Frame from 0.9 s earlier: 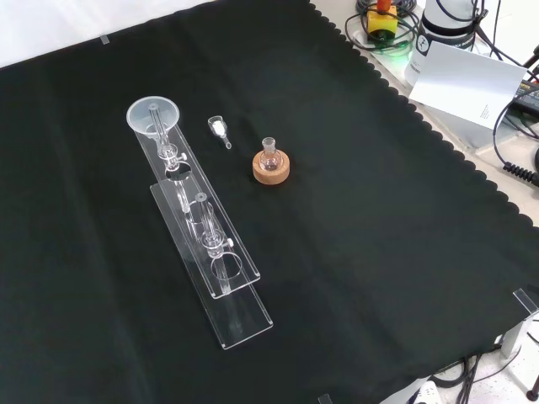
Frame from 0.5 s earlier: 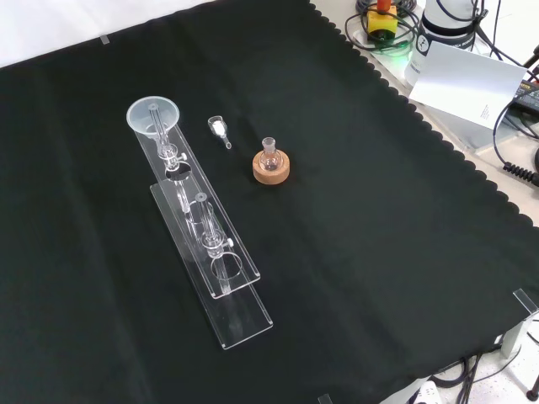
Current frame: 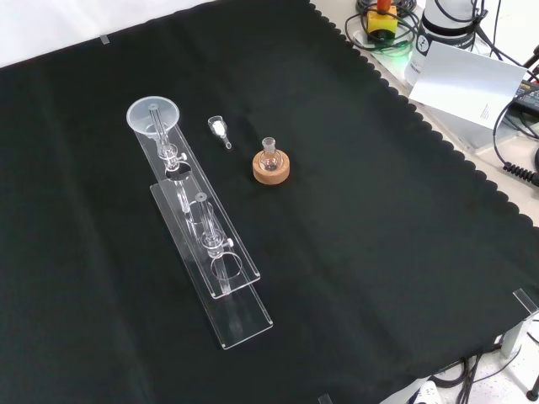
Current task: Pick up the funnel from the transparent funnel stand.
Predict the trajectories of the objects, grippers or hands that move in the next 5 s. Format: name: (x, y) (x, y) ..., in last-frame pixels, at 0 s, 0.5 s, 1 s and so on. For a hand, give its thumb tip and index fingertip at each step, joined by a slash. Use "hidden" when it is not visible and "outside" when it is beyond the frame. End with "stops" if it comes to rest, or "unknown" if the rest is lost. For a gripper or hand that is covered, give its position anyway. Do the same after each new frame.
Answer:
white five-fingered robot hand: outside outside outside (196, 55)/(120, 27) (192, 69)/(112, 47) (193, 86)/(109, 74) (198, 97)/(114, 88) (199, 108)/(115, 98) (196, 115)/(112, 106) (192, 121)/(109, 111) (194, 126)/(111, 116)

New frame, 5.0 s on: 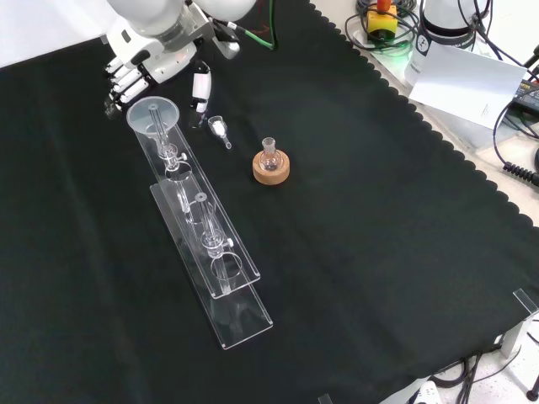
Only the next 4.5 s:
translucent plastic funnel: (156, 125) (156, 125) (156, 125) (156, 125) (161, 124) (163, 116) (162, 102) (164, 82) (176, 56) (191, 36)
white five-fingered robot hand: (194, 126)/(111, 116) (194, 129)/(111, 122) (193, 128)/(109, 123) (191, 127)/(110, 123) (192, 126)/(118, 125) (191, 122)/(121, 118) (190, 111)/(118, 103) (193, 94)/(120, 82) (205, 70)/(131, 55) (219, 51)/(146, 33)

